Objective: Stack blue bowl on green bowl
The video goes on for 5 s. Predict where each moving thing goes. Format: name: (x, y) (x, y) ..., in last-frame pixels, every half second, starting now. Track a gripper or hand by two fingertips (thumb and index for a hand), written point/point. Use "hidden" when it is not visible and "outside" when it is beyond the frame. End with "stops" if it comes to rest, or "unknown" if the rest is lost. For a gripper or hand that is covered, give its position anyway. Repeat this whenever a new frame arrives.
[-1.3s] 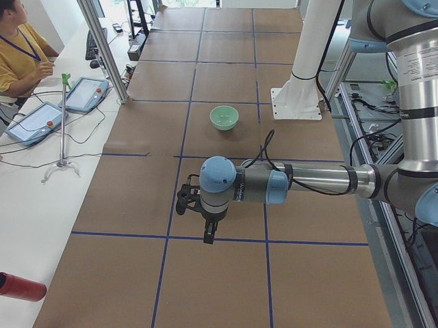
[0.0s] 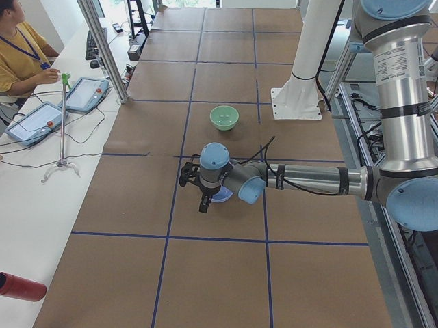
blue bowl: (217, 191) (217, 191) (216, 179) (215, 159) (214, 139) (217, 122) (221, 108) (223, 113) stops
robot gripper: (203, 213)/(205, 206) (208, 209)/(211, 201) (212, 195)/(213, 188) (213, 173)/(214, 168) (215, 151)/(215, 148) (221, 132)/(220, 129) (227, 116)/(226, 113) (229, 121)/(228, 118) (231, 124)/(228, 119) (223, 145)/(221, 140) (208, 180)/(208, 174)

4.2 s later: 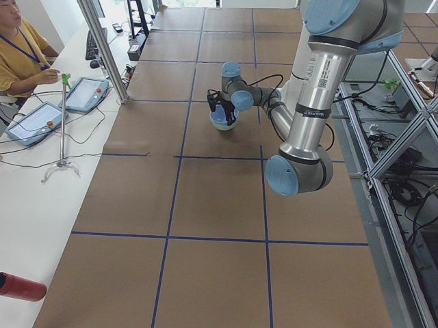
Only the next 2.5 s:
robot gripper: (231, 124)/(228, 119) (217, 159)/(216, 153) (202, 194)/(203, 188) (202, 228)/(205, 222) (213, 250)/(215, 243) (213, 251)/(216, 244)
human hand on the right: outside outside outside outside (52, 48)/(54, 49) (32, 38)/(31, 40)

